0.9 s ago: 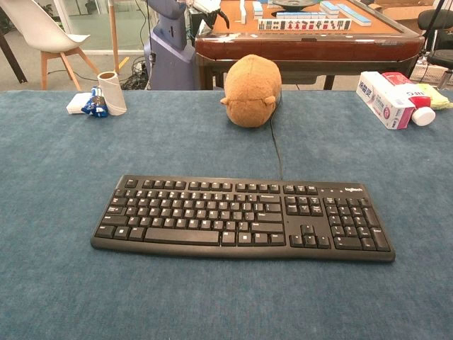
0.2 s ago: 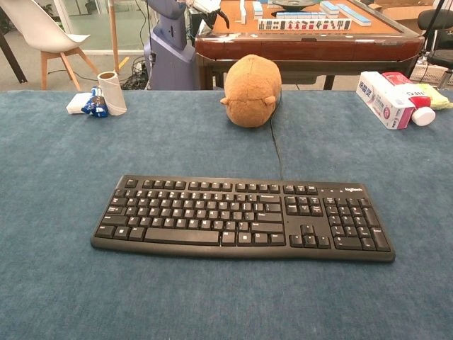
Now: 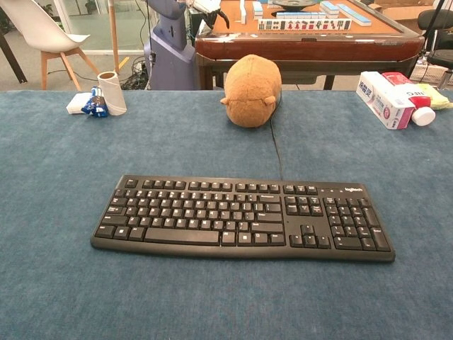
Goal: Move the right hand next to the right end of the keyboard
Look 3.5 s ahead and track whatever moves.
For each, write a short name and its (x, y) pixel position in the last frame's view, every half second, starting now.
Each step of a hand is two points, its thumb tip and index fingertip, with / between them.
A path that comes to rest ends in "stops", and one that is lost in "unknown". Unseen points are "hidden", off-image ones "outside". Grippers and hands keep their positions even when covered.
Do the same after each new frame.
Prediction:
right robot hand: outside (452, 143)/(424, 127) (419, 182)/(374, 171) (419, 203)/(375, 194) (418, 217)/(376, 210) (416, 221)/(376, 214) (422, 212)/(380, 205) (432, 197)/(386, 190)

